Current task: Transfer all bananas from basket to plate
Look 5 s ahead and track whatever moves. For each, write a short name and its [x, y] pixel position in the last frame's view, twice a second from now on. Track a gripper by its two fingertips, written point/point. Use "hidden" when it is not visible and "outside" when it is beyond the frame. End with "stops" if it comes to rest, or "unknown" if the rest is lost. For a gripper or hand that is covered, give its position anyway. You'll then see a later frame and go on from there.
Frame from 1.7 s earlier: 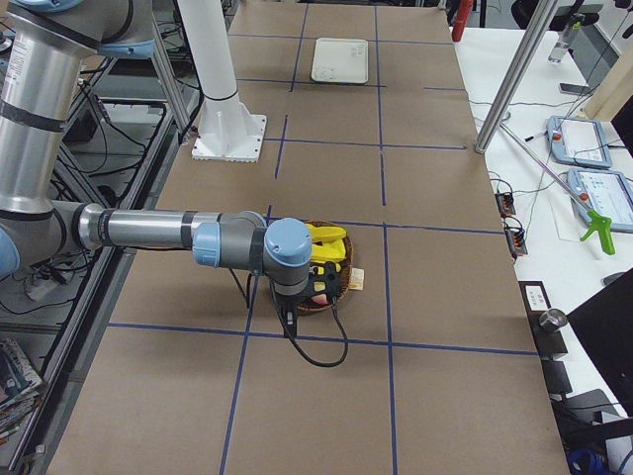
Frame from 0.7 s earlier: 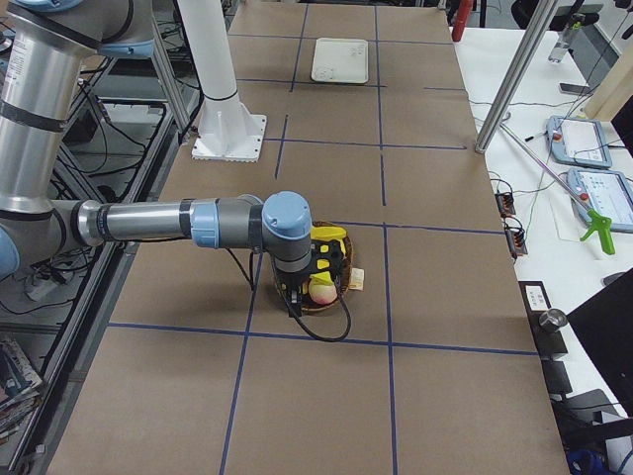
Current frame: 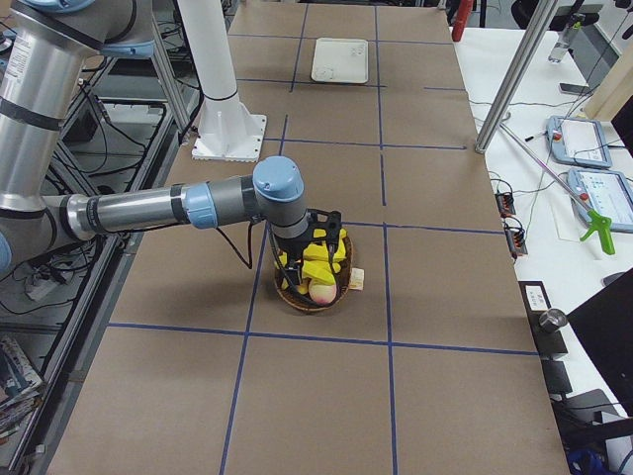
yellow banana: [313, 269] [313, 269] [313, 269] [313, 269] [313, 269] [313, 268] [313, 267] [312, 260] [311, 248] [325, 224] [340, 200]
robot's right gripper: [303, 249]/[299, 281] [300, 238]/[294, 269] [299, 239]/[290, 267] [300, 241]/[289, 267] [294, 250]/[283, 273] [289, 257]/[279, 278] [287, 262]/[281, 274] [288, 260]/[283, 270] [281, 247]/[278, 258] [286, 226]/[283, 238] [311, 200]/[310, 212]

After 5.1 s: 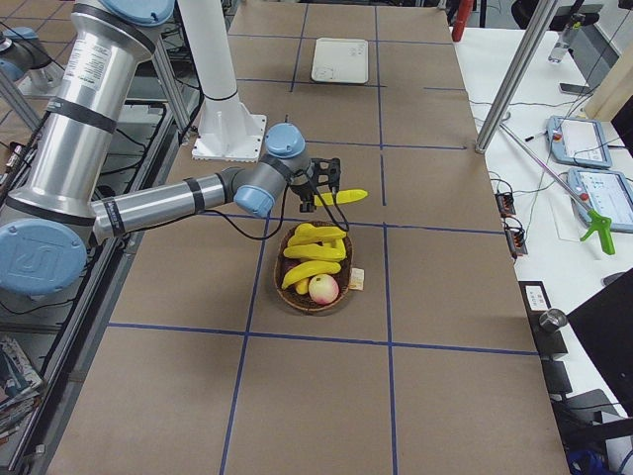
yellow banana: [341, 197] [347, 166] [350, 140] [345, 123] [340, 106] [339, 99] [339, 95] stops
robot's left gripper: outside [363, 10]/[357, 14] [362, 30]/[361, 32] [354, 49]/[356, 50] [351, 69]/[354, 70] [348, 82]/[351, 83] [346, 91]/[350, 93] [344, 95]/[348, 97] stops
robot's right gripper: [314, 197]/[313, 208] [327, 162]/[326, 173] [328, 137]/[327, 148] [327, 117]/[326, 126] [320, 107]/[319, 117] [319, 99]/[319, 108] [319, 95]/[318, 105] [318, 95]/[318, 104] [318, 94]/[318, 104] [319, 91]/[318, 105] [318, 86]/[317, 108]

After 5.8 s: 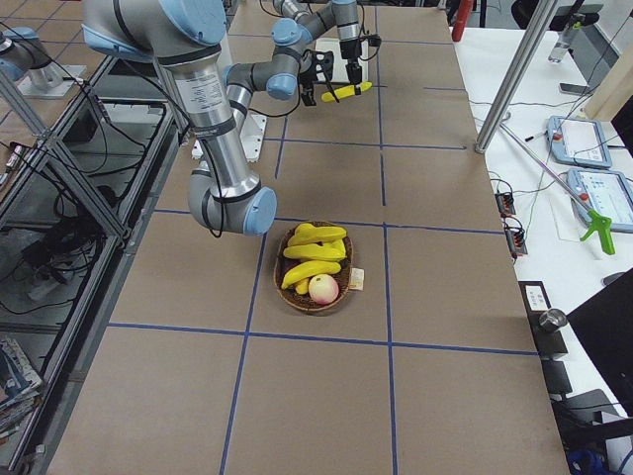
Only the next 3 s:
yellow banana: [347, 91] [349, 70] [349, 54] [346, 45] [343, 37] [342, 32] [345, 38]
robot's left gripper: [356, 95]/[358, 96] [362, 80]/[364, 83] [358, 50]/[361, 54] [356, 24]/[359, 28] [351, 22]/[354, 27] [351, 32]/[354, 36] [353, 38]/[356, 41]
robot's right gripper: [316, 82]/[314, 105] [321, 96]/[319, 117] [326, 119]/[326, 139] [331, 150]/[335, 171] [330, 176]/[337, 199] [328, 181]/[336, 204] [328, 181]/[335, 204]

